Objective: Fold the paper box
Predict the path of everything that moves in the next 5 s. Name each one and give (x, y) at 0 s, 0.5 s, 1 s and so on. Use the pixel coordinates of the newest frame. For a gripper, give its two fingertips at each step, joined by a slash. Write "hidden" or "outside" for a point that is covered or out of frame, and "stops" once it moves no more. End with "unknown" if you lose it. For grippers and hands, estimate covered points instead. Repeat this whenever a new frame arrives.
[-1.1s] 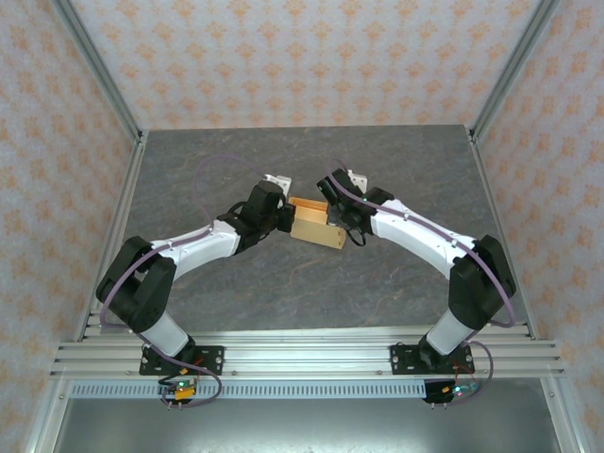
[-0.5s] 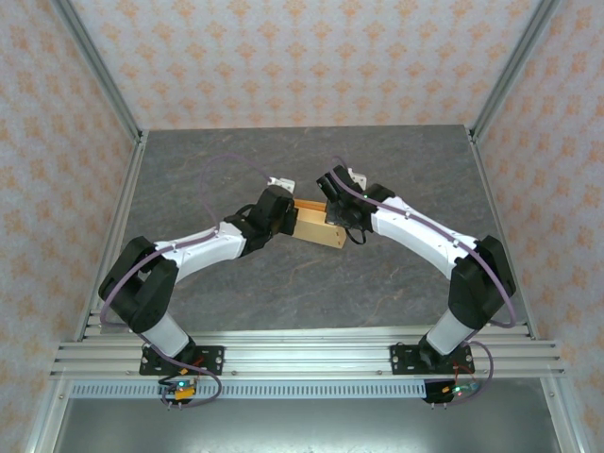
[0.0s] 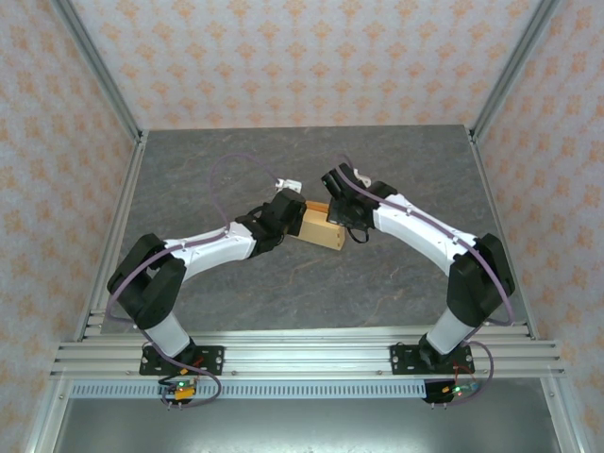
robot's left gripper: (288, 209)/(288, 209) (288, 210)/(288, 210) (287, 210)/(287, 210) (287, 210)/(287, 210) (285, 211)/(285, 211) (284, 210)/(284, 210) (284, 210)/(284, 210) (285, 212)/(285, 212) (269, 216)/(297, 221) (257, 204)/(286, 200) (266, 207)/(288, 204)
robot's right gripper: (342, 215)/(344, 216) (342, 217)/(344, 218) (341, 220)/(343, 220) (340, 222)/(343, 223) (338, 222)/(349, 227) (342, 228)/(358, 226) (329, 233)/(346, 202) (332, 227)/(336, 207) stops

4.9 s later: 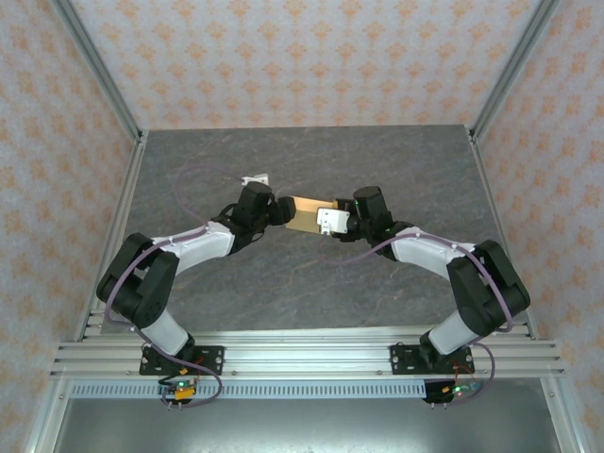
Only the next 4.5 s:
robot's left gripper: (266, 207)/(288, 204) (267, 206)/(288, 202) (266, 206)/(287, 203) (261, 223)/(286, 222) (221, 214)/(256, 209) (181, 212)/(219, 211) (186, 218)/(220, 218) (182, 209)/(215, 207) stops
robot's right gripper: (333, 224)/(335, 207) (330, 221)/(335, 201) (333, 234)/(339, 212) (336, 193)/(362, 165) (371, 174)/(410, 163) (400, 214)/(436, 219) (400, 216)/(435, 220) (410, 206)/(442, 213) stops

